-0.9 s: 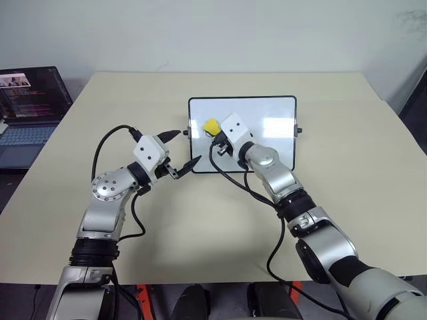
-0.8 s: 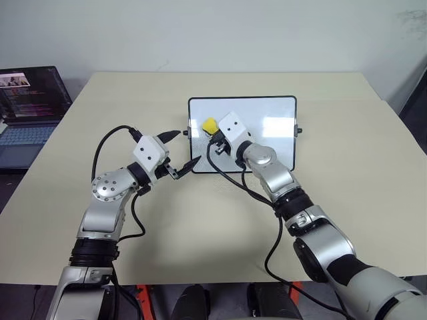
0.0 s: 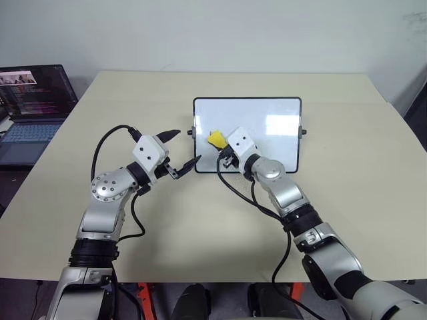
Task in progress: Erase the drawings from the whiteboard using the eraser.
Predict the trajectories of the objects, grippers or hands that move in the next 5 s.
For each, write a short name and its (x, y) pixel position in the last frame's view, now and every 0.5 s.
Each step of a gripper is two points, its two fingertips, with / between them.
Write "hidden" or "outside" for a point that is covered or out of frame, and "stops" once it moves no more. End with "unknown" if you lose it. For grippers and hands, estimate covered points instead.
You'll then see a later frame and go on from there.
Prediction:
yellow and black eraser: (218, 141) (217, 132) (206, 137) (217, 134) (229, 130) (234, 137) (261, 146) (296, 156) (321, 168) (330, 175) (321, 174)
left gripper: (181, 131)/(202, 155) (181, 131)/(202, 155) (181, 131)/(202, 155) (181, 130)/(202, 154) (181, 130)/(202, 154) (182, 130)/(202, 155) (191, 135)/(210, 160) (214, 149)/(229, 177) (226, 163)/(238, 193) (230, 171)/(239, 201) (227, 171)/(236, 200)
right gripper: (208, 141)/(223, 135) (208, 134)/(223, 126) (197, 139)/(211, 131) (207, 135)/(222, 128) (219, 132)/(235, 124) (224, 138)/(239, 131) (250, 146)/(266, 140) (285, 156)/(301, 150) (309, 165)/(326, 160) (317, 169)/(335, 166) (309, 168)/(326, 166)

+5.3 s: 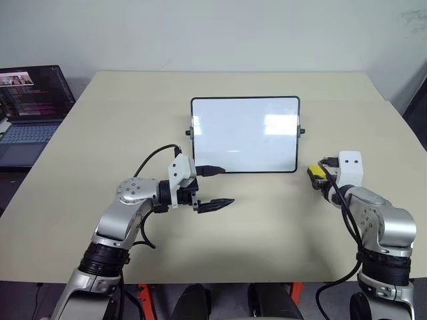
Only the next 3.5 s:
left gripper: (225, 170)/(235, 199) (224, 167)/(234, 196) (224, 167)/(234, 196) (224, 166)/(234, 195) (224, 164)/(233, 193) (213, 158)/(228, 183) (183, 164)/(209, 174) (171, 187)/(200, 191)
right gripper: (308, 170)/(324, 167) (306, 165)/(323, 163) (310, 165)/(327, 163) (311, 167)/(328, 165) (310, 173)/(334, 166) (310, 171)/(343, 164) (319, 177)/(351, 177) (320, 193)/(352, 195)

